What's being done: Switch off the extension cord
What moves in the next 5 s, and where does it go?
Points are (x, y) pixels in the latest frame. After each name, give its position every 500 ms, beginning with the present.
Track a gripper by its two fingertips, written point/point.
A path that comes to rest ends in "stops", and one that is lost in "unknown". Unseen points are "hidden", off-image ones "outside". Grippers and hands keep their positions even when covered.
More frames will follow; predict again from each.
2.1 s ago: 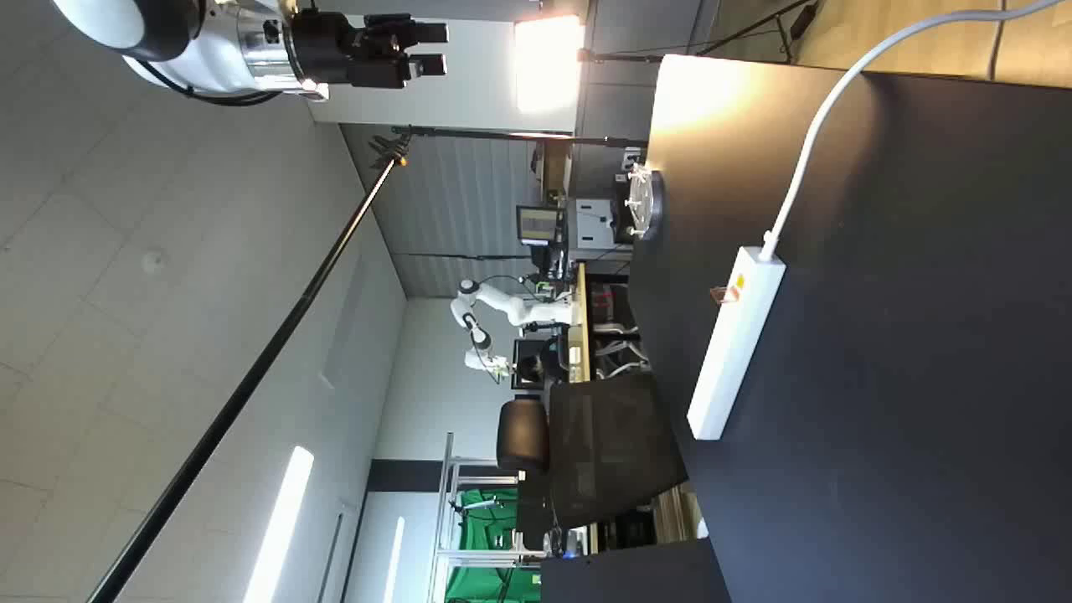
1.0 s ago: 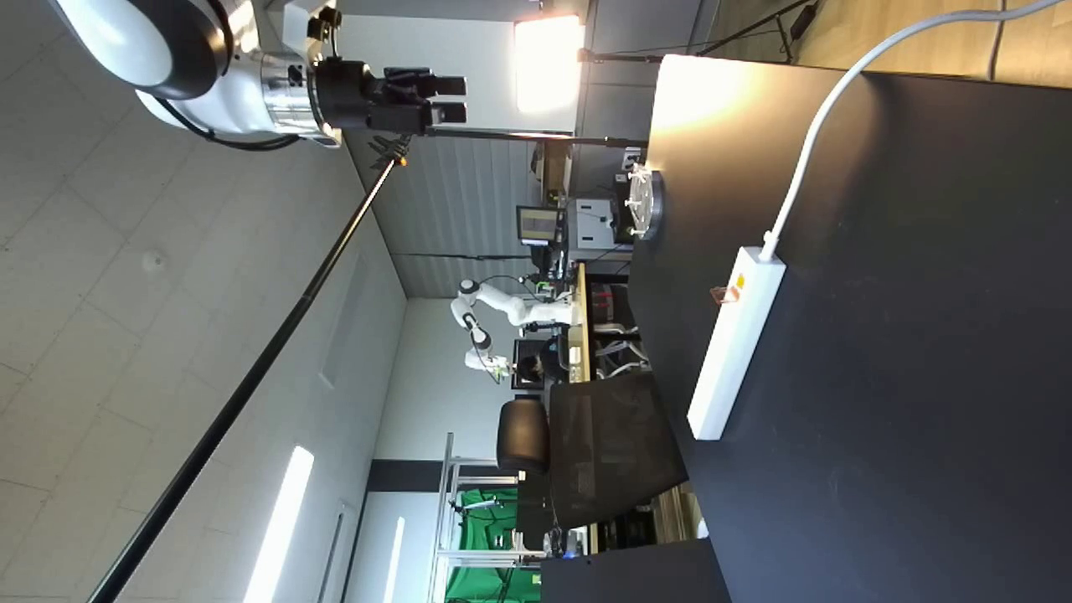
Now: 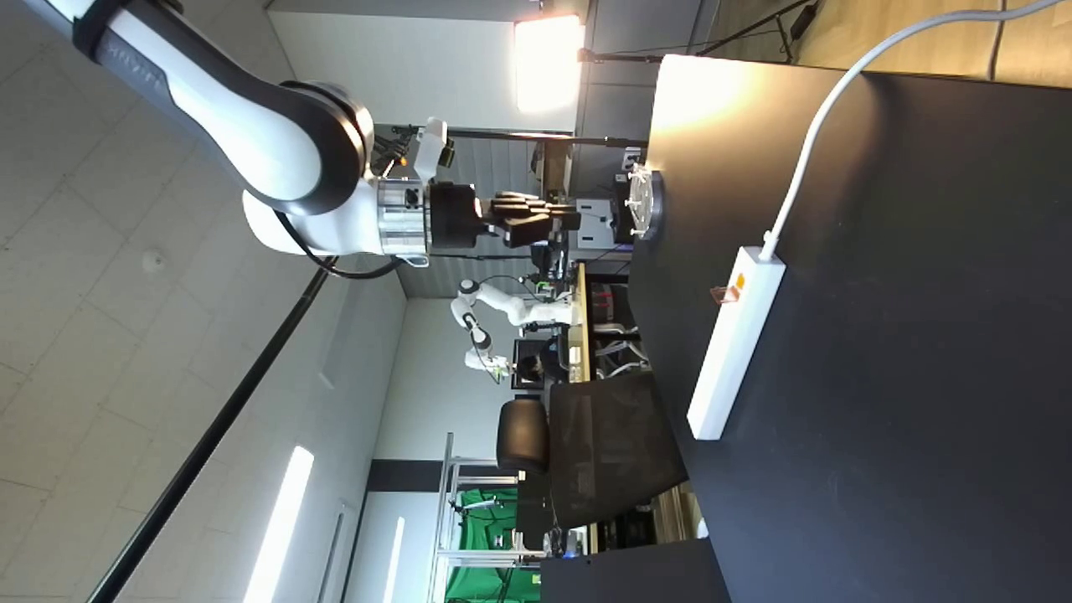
robot gripper: (580, 221)/(574, 211) (583, 220)/(579, 213) (583, 219)/(580, 213) (585, 219)/(582, 213) (611, 228)/(608, 222) (649, 241)/(647, 236) (687, 255)/(685, 249) (715, 271)/(714, 266) (731, 287)/(729, 282) stops

